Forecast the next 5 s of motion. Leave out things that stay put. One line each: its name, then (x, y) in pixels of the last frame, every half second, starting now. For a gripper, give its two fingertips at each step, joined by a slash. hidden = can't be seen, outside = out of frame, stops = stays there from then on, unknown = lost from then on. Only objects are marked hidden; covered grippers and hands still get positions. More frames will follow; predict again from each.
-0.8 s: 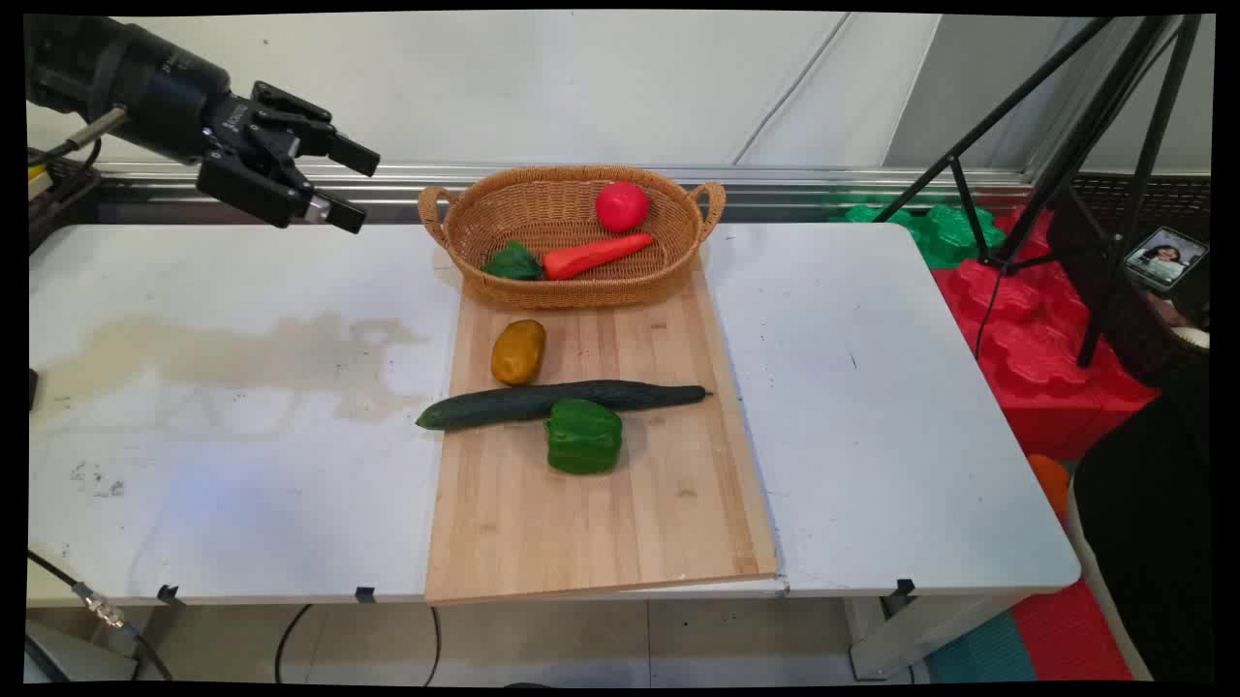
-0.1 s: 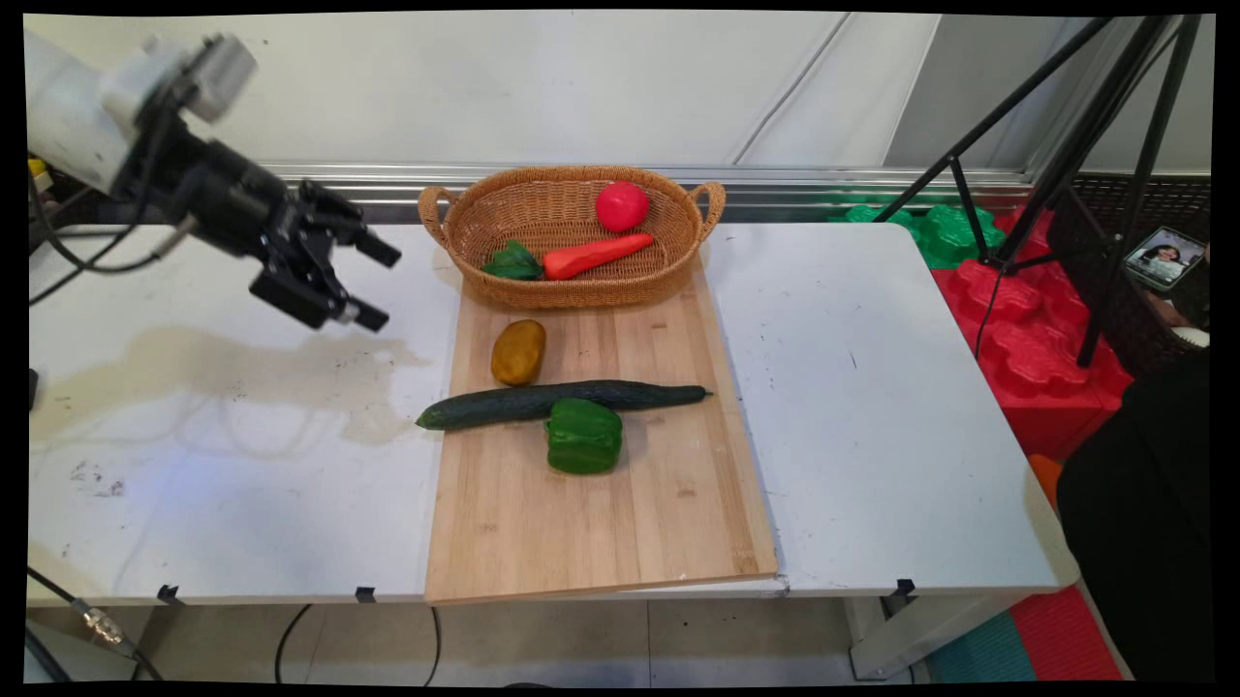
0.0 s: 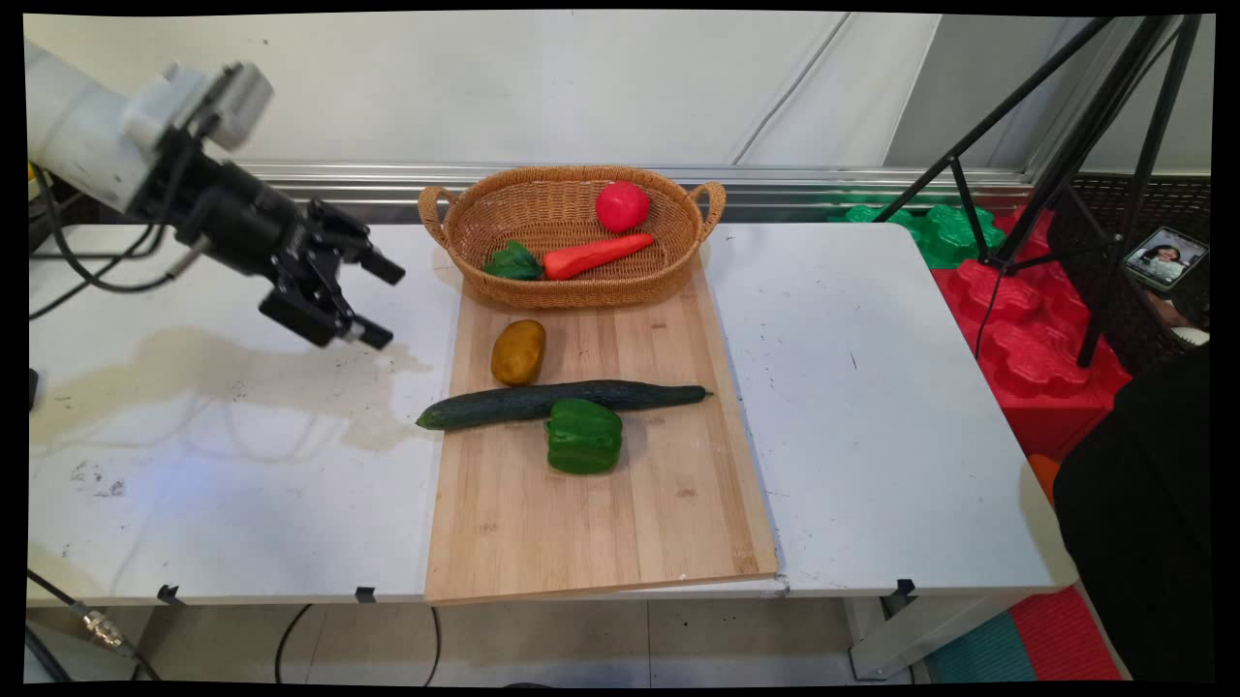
long dark green cucumber: (560, 401) (560, 401) (560, 401) (560, 401) (560, 399) (558, 396) (563, 380) (566, 347) (552, 289) (534, 205) (525, 157)
black robot gripper: (401, 277)/(387, 341) (424, 329)/(415, 393) (449, 364)/(444, 424) (462, 372)/(458, 432) (466, 380)/(466, 434) (460, 387)/(464, 424) (460, 377)/(466, 408) (453, 350)/(458, 384) (430, 302)/(434, 337) (414, 228)/(420, 263) (413, 180)/(420, 213)

